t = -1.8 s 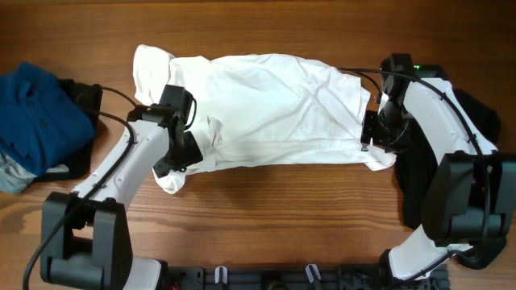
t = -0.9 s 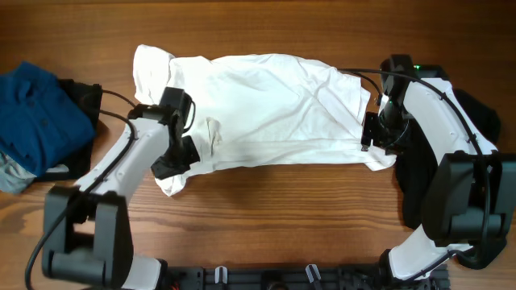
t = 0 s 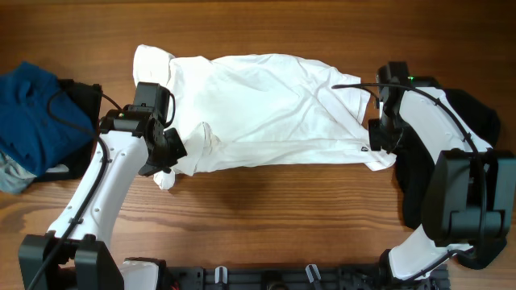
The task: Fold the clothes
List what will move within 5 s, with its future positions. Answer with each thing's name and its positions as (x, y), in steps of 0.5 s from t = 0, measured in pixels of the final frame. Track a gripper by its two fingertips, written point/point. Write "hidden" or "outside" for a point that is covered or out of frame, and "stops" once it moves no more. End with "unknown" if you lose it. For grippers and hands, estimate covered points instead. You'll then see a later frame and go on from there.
white T-shirt with black logo: (258, 113) (258, 113) (258, 113) (259, 95) (259, 86) (259, 105) (267, 74) (267, 26) (254, 60) (249, 91) (246, 111)
robot's left gripper: (168, 161)/(168, 161) (168, 161)/(168, 161) (168, 161)/(168, 161) (169, 154)/(169, 154) (99, 75)/(99, 75) (60, 71)/(60, 71) outside outside (163, 96)/(163, 96) (142, 150)/(142, 150) (137, 177)/(137, 177)
robot's right gripper: (379, 150)/(399, 148) (373, 158)/(392, 155) (379, 156)/(391, 155) (383, 151)/(383, 151) (430, 63)/(430, 63) (470, 47)/(470, 48) outside outside (391, 100)/(392, 100) (394, 151)/(394, 151) (401, 160)/(401, 160)

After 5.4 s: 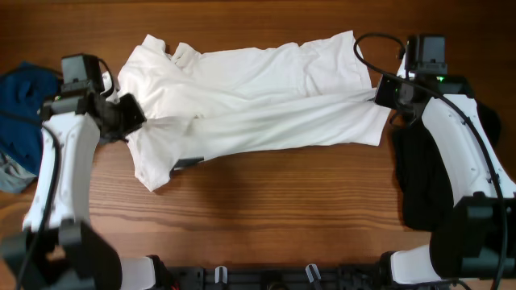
white T-shirt with black logo: (248, 106) (246, 109) (243, 112) (240, 115) (241, 118) (248, 122) (252, 123) stops
robot's left gripper: (136, 125)/(139, 123) (140, 171)/(158, 158) (154, 181)/(161, 176) (113, 192)/(116, 190) (98, 180)/(100, 178) (113, 153)/(125, 145) (112, 56)/(135, 44) (146, 52)/(169, 43) (161, 60)/(161, 60) (159, 58)/(159, 58) (163, 63)/(163, 63)
robot's right gripper: (386, 93)/(389, 94) (366, 112)/(386, 116) (363, 126)/(376, 129) (369, 127)/(369, 127) (371, 139)/(372, 139) (378, 161)/(391, 167) (367, 115)/(394, 123) (362, 117)/(389, 125) (363, 109)/(388, 116) (359, 48)/(386, 54) (360, 58)/(380, 64)

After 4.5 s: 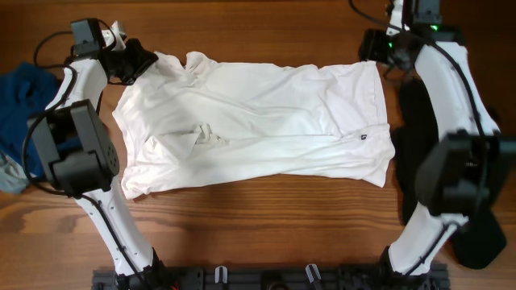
white T-shirt with black logo: (252, 123) (252, 123) (254, 131) (257, 143) (255, 150) stops
black garment: (450, 169) (450, 169) (450, 169) (450, 169) (450, 169) (451, 170) (451, 170) (471, 179) stops
robot's left gripper: (159, 58)/(159, 58) (163, 63)/(163, 63) (155, 57)/(155, 57) (122, 107)/(122, 107) (118, 139)/(125, 131) (161, 124)/(168, 119) (204, 124)/(211, 121) (198, 130)/(208, 127) (189, 128)/(205, 124) stops
robot's right gripper: (359, 48)/(386, 54) (360, 58)/(380, 64) (386, 70)/(386, 70) (412, 109)/(413, 109) (409, 122)/(422, 125) (409, 118)/(409, 118) (399, 146)/(399, 146) (441, 132)/(453, 142) (369, 129)/(393, 141) (362, 146)/(388, 156) (367, 154)/(390, 164)

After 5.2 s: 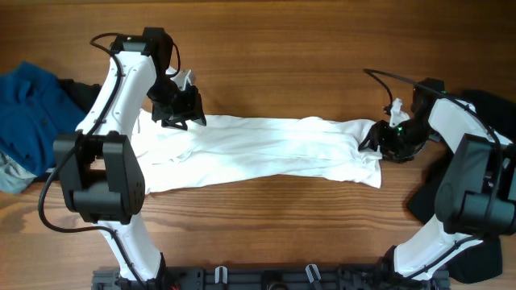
white T-shirt with black logo: (252, 150) (268, 147) (260, 148) (242, 151) (240, 151) (240, 151) (239, 150) (238, 151) (239, 152) (239, 152) (228, 151)
robot's left gripper: (189, 128)/(205, 124) (178, 125)/(192, 121) (167, 127)/(181, 122) (167, 128)/(181, 122) (167, 129)/(181, 123) (167, 129)/(181, 124) (167, 129)/(181, 124) (167, 132)/(181, 126) (151, 142)/(176, 135) (159, 167)/(185, 156) (159, 157)/(159, 156)
robot's right gripper: (360, 150)/(373, 156) (398, 128)/(398, 128) (339, 117)/(340, 117) (287, 126)/(288, 126) (292, 130)/(308, 130) (272, 157)/(294, 154) (273, 161)/(278, 161) (243, 168)/(257, 164) (284, 122)/(309, 120) (291, 125)/(317, 123) (295, 126)/(321, 124)

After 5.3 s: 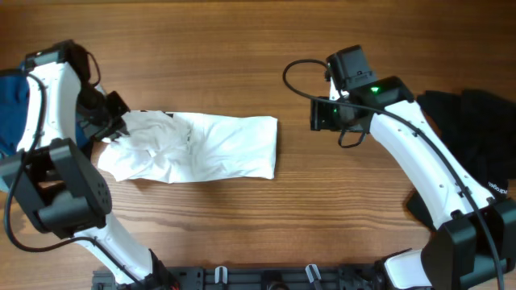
white T-shirt with black logo: (192, 147) (224, 145) (235, 143) (235, 143) (235, 143) (239, 148) (243, 154) (244, 151) (244, 149) (245, 151) (249, 158)
robot's left gripper: (128, 136)/(129, 136) (231, 126)/(232, 125) (250, 132)/(267, 131) (164, 88)/(185, 78) (180, 129)/(199, 120) (193, 151)/(212, 144) (195, 158)/(212, 150) stops
robot's right gripper: (312, 119)/(338, 120) (318, 122)/(344, 123) (317, 127)/(344, 128) (271, 134)/(292, 126) (237, 169)/(254, 159) (295, 161)/(298, 161) (249, 124)/(262, 116) (277, 124)/(278, 124) (265, 108)/(276, 107) (257, 130)/(258, 130) (300, 149)/(304, 149)

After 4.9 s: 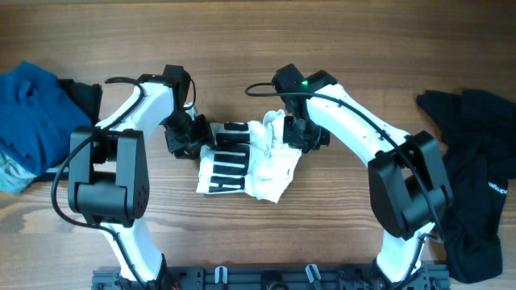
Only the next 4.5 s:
white T-shirt with black logo: (249, 158) (248, 158) (248, 159) (218, 138) (165, 120) (108, 112) (51, 104) (28, 101) stops
robot's left gripper: (196, 158)/(214, 150) (183, 141)/(208, 130) (192, 143)/(221, 129) (218, 138)/(219, 137) (33, 53)/(34, 52) outside (65, 63)/(98, 39) (111, 116)/(150, 98) (117, 129)/(165, 123) (118, 165)/(166, 159)
robot's right gripper: (302, 148)/(307, 148) (282, 142)/(291, 141) (283, 142)/(291, 141) (288, 141)/(294, 140) (306, 124)/(312, 123) (303, 122)/(313, 121) (327, 57)/(365, 66) (351, 72)/(392, 82) (370, 127)/(416, 134) (368, 130)/(413, 139)

